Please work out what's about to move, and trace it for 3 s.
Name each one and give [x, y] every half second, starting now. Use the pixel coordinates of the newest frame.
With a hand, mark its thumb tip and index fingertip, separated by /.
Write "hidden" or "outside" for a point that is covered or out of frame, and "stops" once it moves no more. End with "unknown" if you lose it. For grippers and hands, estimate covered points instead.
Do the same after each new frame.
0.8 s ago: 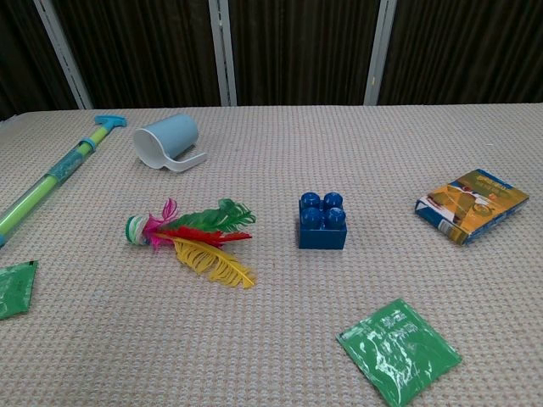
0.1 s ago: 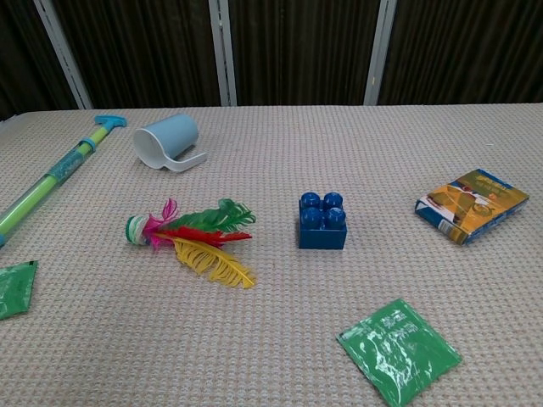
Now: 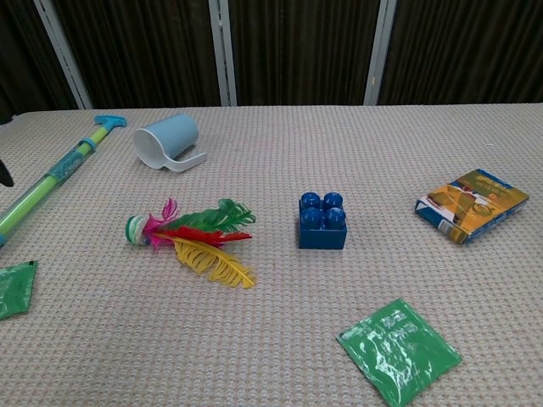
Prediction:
colorful feather shuttlecock: [193, 238] [193, 238] [193, 238] [194, 238] [194, 233] [146, 202] [101, 183]
five-fingered robot hand: [0, 233]/[11, 185] [128, 248]/[142, 207] [183, 254]/[194, 217] [228, 255]/[235, 226] [233, 234]/[230, 223] [154, 171]/[149, 166] outside

